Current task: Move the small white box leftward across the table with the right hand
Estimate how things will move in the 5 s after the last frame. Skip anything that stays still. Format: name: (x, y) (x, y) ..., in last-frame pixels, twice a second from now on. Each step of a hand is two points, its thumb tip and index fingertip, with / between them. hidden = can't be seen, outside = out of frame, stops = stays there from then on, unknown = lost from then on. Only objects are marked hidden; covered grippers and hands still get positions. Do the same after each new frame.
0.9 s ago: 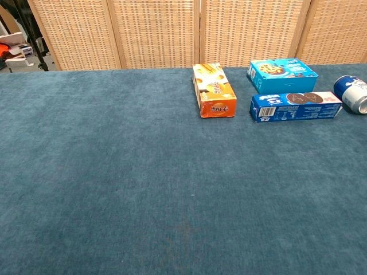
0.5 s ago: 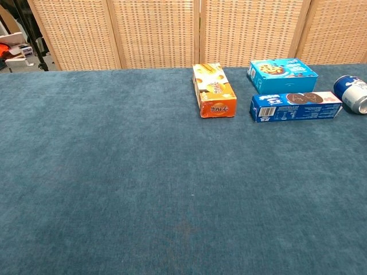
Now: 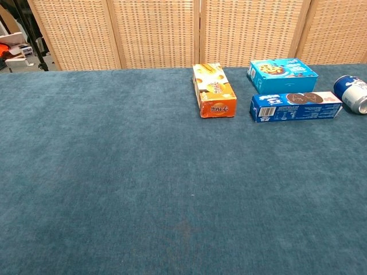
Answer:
small white box: hidden hidden hidden hidden (343, 117) (316, 116) (323, 122) (328, 121) (328, 121) (328, 121) (324, 120)
right hand: outside outside outside outside outside (320, 115)/(321, 86) (325, 122)/(315, 87) (359, 113)/(339, 71) (366, 101)/(335, 58) (362, 114)/(307, 73) (345, 119)/(298, 91)

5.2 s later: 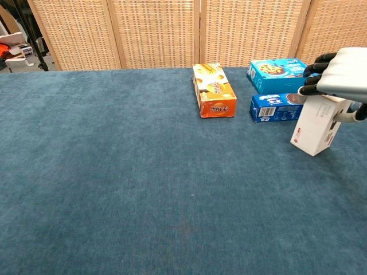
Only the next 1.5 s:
small white box: (321, 119) (312, 116) (317, 129) (325, 148)
right hand: (334, 117)/(301, 97) (329, 115)/(301, 94) (339, 129)/(317, 97) (351, 150)/(327, 111)

